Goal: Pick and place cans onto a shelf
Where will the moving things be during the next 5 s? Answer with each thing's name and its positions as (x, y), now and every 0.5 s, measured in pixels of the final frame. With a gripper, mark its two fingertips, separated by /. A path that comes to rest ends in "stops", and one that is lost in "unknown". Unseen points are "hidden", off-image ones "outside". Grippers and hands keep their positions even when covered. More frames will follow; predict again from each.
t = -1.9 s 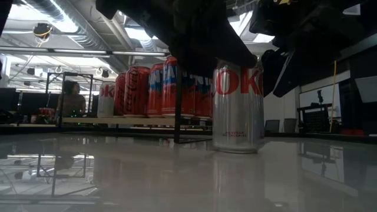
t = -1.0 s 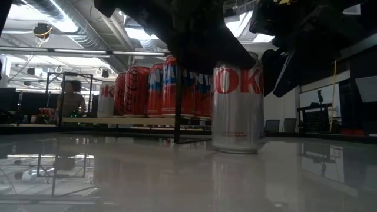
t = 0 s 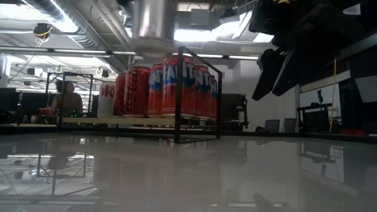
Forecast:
silver Diet Coke can: (155, 20) (114, 33) (88, 53) (87, 75) (92, 82) (93, 89) (94, 95) stops
robot's left gripper: (165, 3)/outside (113, 7)/outside (89, 42)/(93, 34) (88, 59)/(95, 57) (94, 67)/(101, 65) (97, 75)/(101, 72) (99, 82)/(102, 79) (98, 83)/(100, 80) (97, 81)/(101, 79) (97, 58)/(104, 50) (77, 81)/(87, 67)

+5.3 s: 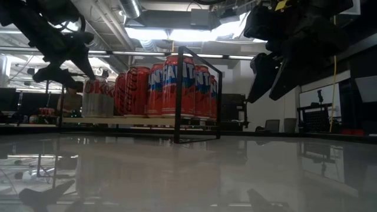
robot's left gripper: (82, 89)/(95, 78) (88, 98)/(97, 91) (90, 96)/(93, 95) (89, 95)/(89, 95) (101, 60)/(101, 60) (101, 2)/(101, 2) (107, 6)/(107, 6) (94, 27)/(94, 27) (102, 48)/(102, 48) (101, 56)/(101, 56) (102, 58)/(102, 58)
robot's right gripper: (271, 99)/(250, 102) (271, 99)/(249, 102) (271, 99)/(250, 102) (271, 99)/(250, 102) (276, 55)/(255, 70) outside/(277, 12) outside/(306, 10) (328, 10)/(318, 19) (314, 30)/(309, 33) (306, 54)/(304, 55) (305, 60)/(304, 61)

